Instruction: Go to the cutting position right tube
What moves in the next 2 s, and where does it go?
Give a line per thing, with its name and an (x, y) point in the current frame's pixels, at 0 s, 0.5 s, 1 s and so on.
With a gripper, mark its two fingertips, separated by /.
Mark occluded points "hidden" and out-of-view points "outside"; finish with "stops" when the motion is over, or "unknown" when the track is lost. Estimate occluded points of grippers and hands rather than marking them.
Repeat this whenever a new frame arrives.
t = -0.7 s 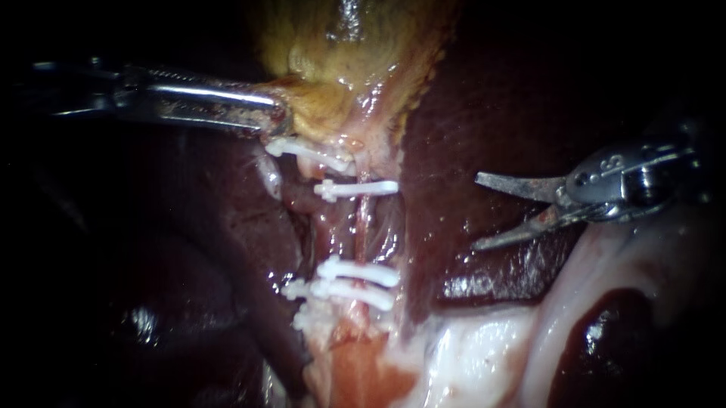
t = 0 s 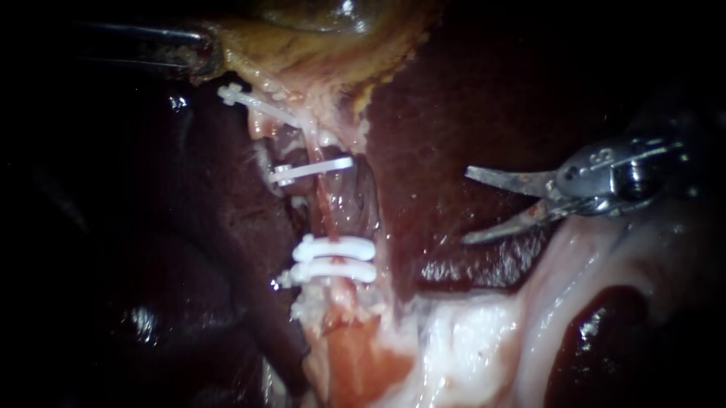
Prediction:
right gripper: (467, 171)/(463, 239) (396, 181)/(389, 238) (324, 190)/(314, 236) (275, 192)/(266, 236) (242, 206)/(244, 258)

